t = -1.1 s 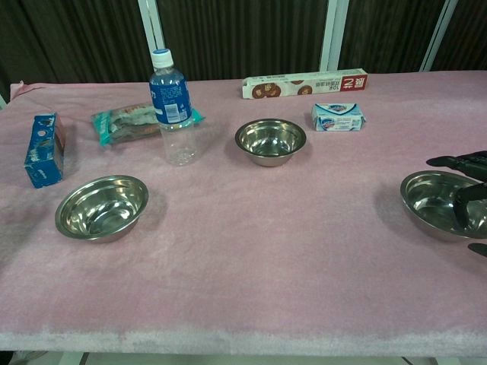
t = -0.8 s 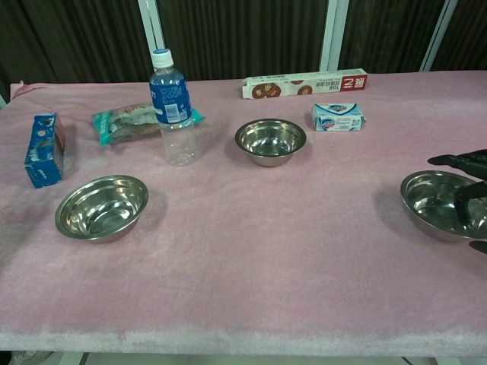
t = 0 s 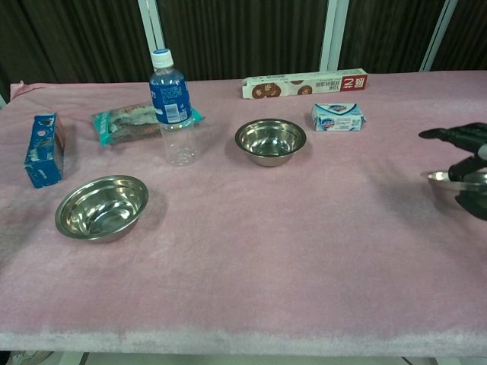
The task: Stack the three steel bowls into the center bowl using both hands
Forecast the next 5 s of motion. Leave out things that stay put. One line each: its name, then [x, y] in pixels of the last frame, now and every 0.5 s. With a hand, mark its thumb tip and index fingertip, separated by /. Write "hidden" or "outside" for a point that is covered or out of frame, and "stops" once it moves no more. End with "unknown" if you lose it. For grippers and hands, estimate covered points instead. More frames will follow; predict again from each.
steel bowl: [469, 190] [415, 86] [292, 100] [258, 130] [266, 143] stops
steel bowl: [102, 208] [102, 208] [102, 208] [102, 208] [102, 208] [102, 208] [103, 208] [115, 198] [162, 167] [236, 106] [260, 113]
left robot hand: outside outside outside outside outside outside [59, 242]/[89, 180] [99, 225]/[113, 212] [132, 179]/[143, 175] [206, 103]/[215, 100] [235, 110]/[243, 105]
right robot hand: [457, 198]/[456, 184] [397, 92]/[403, 78] [275, 105]/[273, 91] [260, 134]/[256, 124] [343, 132]/[302, 80] [457, 78]/[464, 61] outside outside outside outside outside

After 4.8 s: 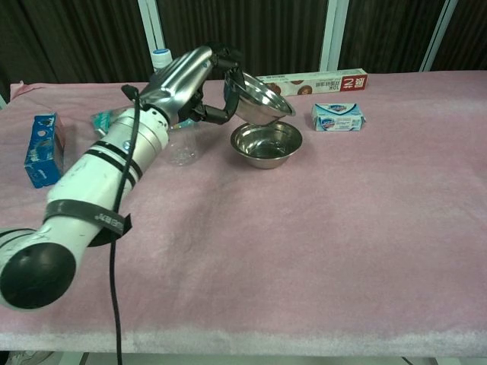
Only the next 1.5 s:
steel bowl: [259, 99] [261, 133] [266, 143] [266, 143]
left robot hand: [234, 93]/[243, 88] [237, 135]/[243, 129] [250, 175]/[259, 111] outside

